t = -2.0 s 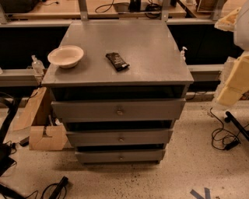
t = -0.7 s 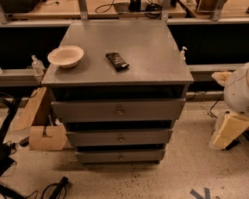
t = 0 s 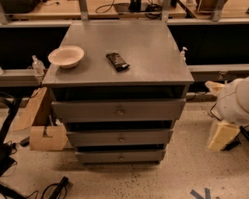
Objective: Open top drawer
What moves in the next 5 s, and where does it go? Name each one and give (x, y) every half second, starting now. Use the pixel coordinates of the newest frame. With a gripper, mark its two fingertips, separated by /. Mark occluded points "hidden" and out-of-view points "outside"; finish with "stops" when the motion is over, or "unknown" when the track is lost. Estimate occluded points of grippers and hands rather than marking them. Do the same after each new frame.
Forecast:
grey top drawer: (119, 105) (119, 105) (119, 105) (119, 105) (119, 105) (119, 105) (119, 105) (119, 106) (119, 108) (119, 111) (119, 113)
robot gripper with yellow fingers: (206, 84)/(212, 149) (188, 89)/(196, 148) (170, 93)/(180, 145) (162, 95)/(172, 144) (160, 94)/(169, 140) (159, 92)/(167, 136) (155, 96)/(161, 129) (154, 99)/(158, 122) (154, 106)/(156, 114) (155, 110)/(157, 118) (158, 115)/(160, 122)

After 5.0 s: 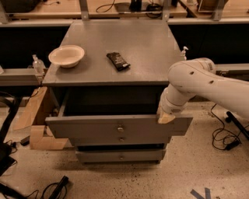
grey top drawer: (119, 113) (118, 115) (118, 115) (118, 115) (118, 115) (118, 115) (118, 115) (118, 115) (118, 115) (118, 117) (118, 123)
robot gripper with yellow fingers: (158, 115)/(160, 122) (162, 117)/(164, 122) (163, 117)/(165, 123) (163, 117)/(164, 122) (162, 117)/(164, 122) (161, 113)/(166, 130) (160, 97)/(171, 141) (160, 98)/(170, 142) (156, 107)/(163, 142) (154, 120)/(158, 141) (157, 134)/(159, 141)

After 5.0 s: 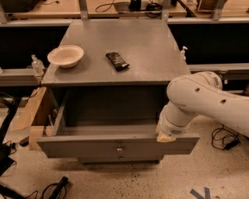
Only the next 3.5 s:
grey top drawer: (118, 123) (118, 125) (118, 129) (118, 132) (118, 138) stops
robot gripper with yellow fingers: (157, 134)/(159, 141) (157, 137)/(159, 145) (160, 146)/(162, 154) (163, 154)/(165, 162) (167, 170)/(170, 177) (166, 169)/(168, 175) (167, 169)/(168, 176) (167, 159)/(172, 189)

